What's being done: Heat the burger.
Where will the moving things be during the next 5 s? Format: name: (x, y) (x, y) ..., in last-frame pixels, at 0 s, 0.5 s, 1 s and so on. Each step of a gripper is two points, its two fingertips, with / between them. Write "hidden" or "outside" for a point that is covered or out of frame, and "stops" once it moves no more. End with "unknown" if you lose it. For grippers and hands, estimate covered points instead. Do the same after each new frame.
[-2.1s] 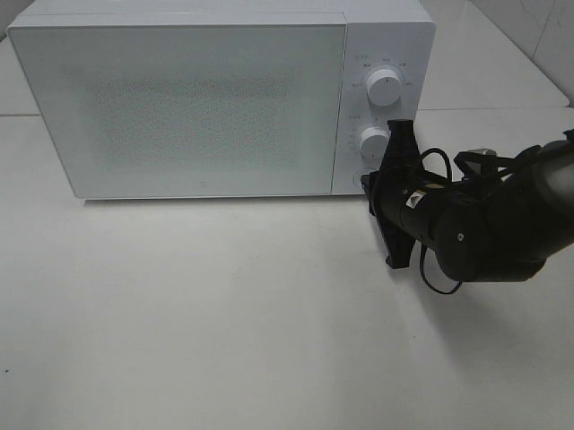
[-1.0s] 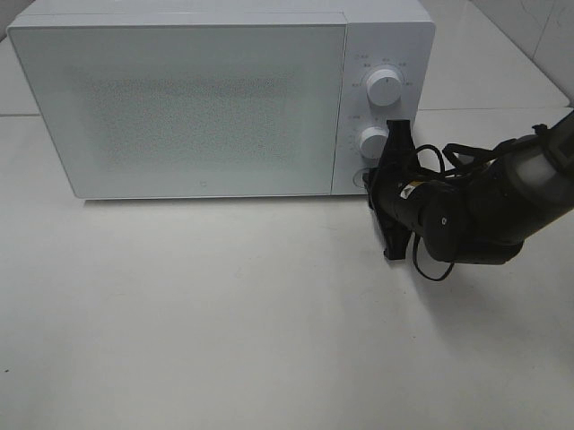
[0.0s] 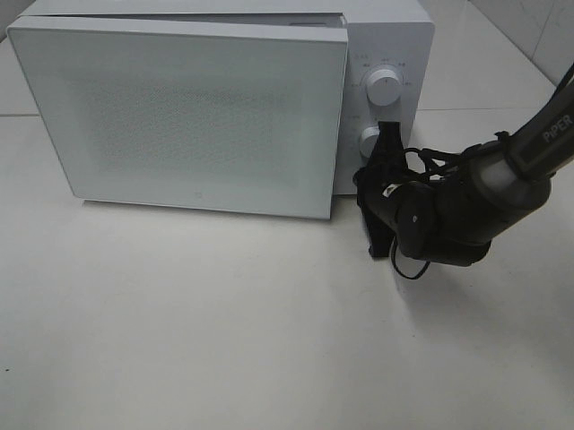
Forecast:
white microwave door: (189, 122) (146, 176) (91, 193) stops
right gripper: (360, 176)/(360, 181) (360, 176)/(360, 181) (363, 175)/(363, 180) (361, 188)/(361, 194) (357, 187)/(355, 193) (370, 203)/(371, 208) (384, 215)/(388, 220) (390, 221)/(395, 228) (386, 240)/(390, 245) (355, 204)/(356, 217) (305, 157)/(302, 181)

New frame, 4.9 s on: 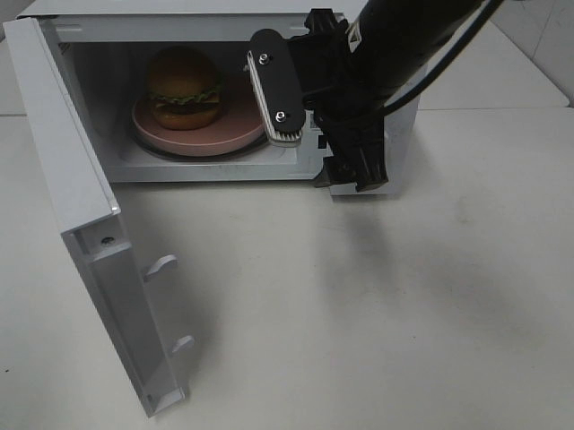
pink plate: (203, 116) (203, 116) (203, 116) (203, 116) (203, 116) (203, 116) (204, 115) (211, 113) (212, 118) (214, 128) (218, 133)
burger: (184, 89) (184, 89) (184, 89) (184, 89) (184, 89) (184, 89) (185, 88) (192, 86) (191, 91) (189, 102) (190, 109)
right gripper: (319, 163)/(317, 185) (273, 145)/(270, 175) (243, 139)/(239, 172) (226, 135)/(223, 168) (220, 132)/(218, 163) (219, 131)/(217, 160) (219, 140)/(218, 154) (220, 141)/(219, 151) (224, 146)/(223, 156) (234, 154)/(232, 164) (247, 161)/(244, 171)

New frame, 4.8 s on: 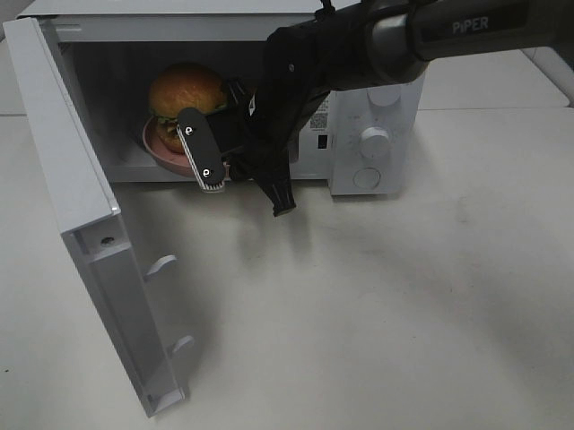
pink plate: (218, 133) (220, 132) (221, 131) (257, 145) (301, 163) (345, 180) (416, 181) (495, 178) (572, 175) (572, 157) hidden
burger: (190, 109) (191, 107) (192, 105) (227, 114) (271, 126) (314, 137) (394, 135) (483, 128) (572, 122) hidden hidden
right gripper: (244, 160)/(241, 170) (253, 162)/(250, 172) (261, 164)/(258, 173) (304, 186)/(300, 198) (356, 214)/(350, 228) (408, 242)/(401, 258) outside outside outside outside outside

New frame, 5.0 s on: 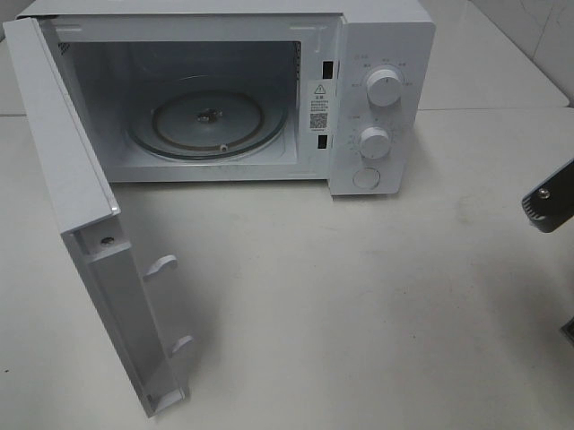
right gripper: outside outside outside outside (566, 288)/(567, 298) (528, 266)/(542, 269) (504, 256)/(536, 256) outside outside outside outside

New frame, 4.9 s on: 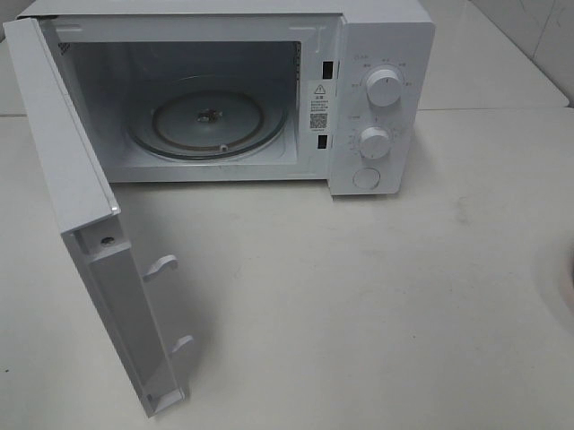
white microwave door: (86, 194) (86, 194) (86, 194) (86, 194) (86, 194) (86, 194) (86, 194) (86, 194) (86, 194) (94, 193) (121, 185)

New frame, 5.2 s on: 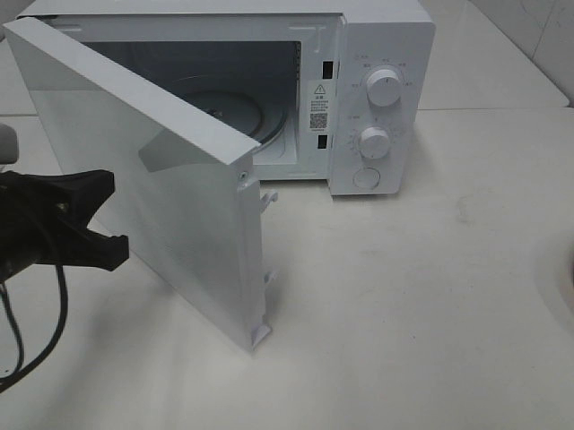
white microwave door: (145, 176) (178, 146) (189, 123) (190, 114) stops
left gripper: (109, 176)/(112, 183) (194, 138)/(197, 143) (218, 93)/(222, 98) (245, 92)/(249, 96) (255, 92)/(260, 95) (273, 130)/(277, 134) (289, 183)/(290, 191) (189, 202)/(186, 211) (71, 174)/(68, 183) outside outside

